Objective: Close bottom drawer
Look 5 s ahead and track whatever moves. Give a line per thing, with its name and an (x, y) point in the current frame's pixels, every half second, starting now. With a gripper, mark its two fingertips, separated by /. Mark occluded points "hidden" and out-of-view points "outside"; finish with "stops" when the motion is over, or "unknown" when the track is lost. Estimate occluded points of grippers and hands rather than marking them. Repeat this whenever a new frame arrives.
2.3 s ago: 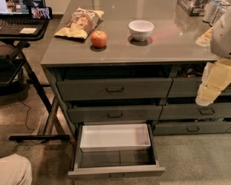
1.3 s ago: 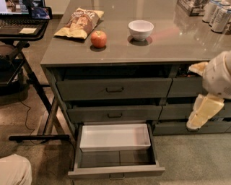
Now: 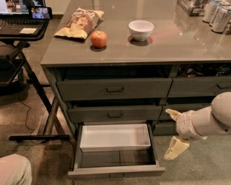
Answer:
robot gripper: (166, 110)/(166, 158) (163, 121)/(165, 165) (160, 133)/(163, 173) (154, 142)/(158, 181) (151, 148)/(155, 184) (150, 154)/(153, 184) (150, 165)/(151, 182) (149, 175)/(149, 179) (149, 177)/(149, 179) (148, 176)/(149, 178) (147, 175)/(147, 176)

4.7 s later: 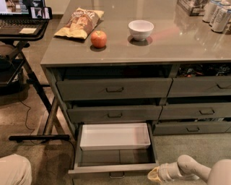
gray drawer with white tray insert: (116, 150) (116, 149) (115, 146) (116, 143) (116, 139) (115, 137) (115, 136) stops
robot gripper: (148, 176)/(148, 177) (147, 174)/(147, 176) (143, 168)/(144, 181) (143, 159)/(148, 184) (141, 152)/(146, 182) (140, 149)/(144, 176) (139, 146)/(142, 169) (139, 152)/(140, 163) (140, 153)/(141, 159) (141, 153)/(141, 155) (140, 150)/(141, 152)

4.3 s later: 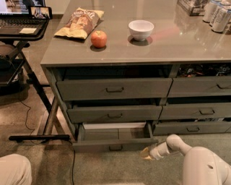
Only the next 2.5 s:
gray drawer with white tray insert: (115, 136) (115, 136) (115, 135) (115, 135) (115, 133) (115, 131)
robot gripper: (141, 154)/(141, 156) (140, 151)/(141, 153) (140, 148)/(141, 150) (140, 144)/(140, 149) (140, 137)/(140, 152) (139, 131)/(140, 156)

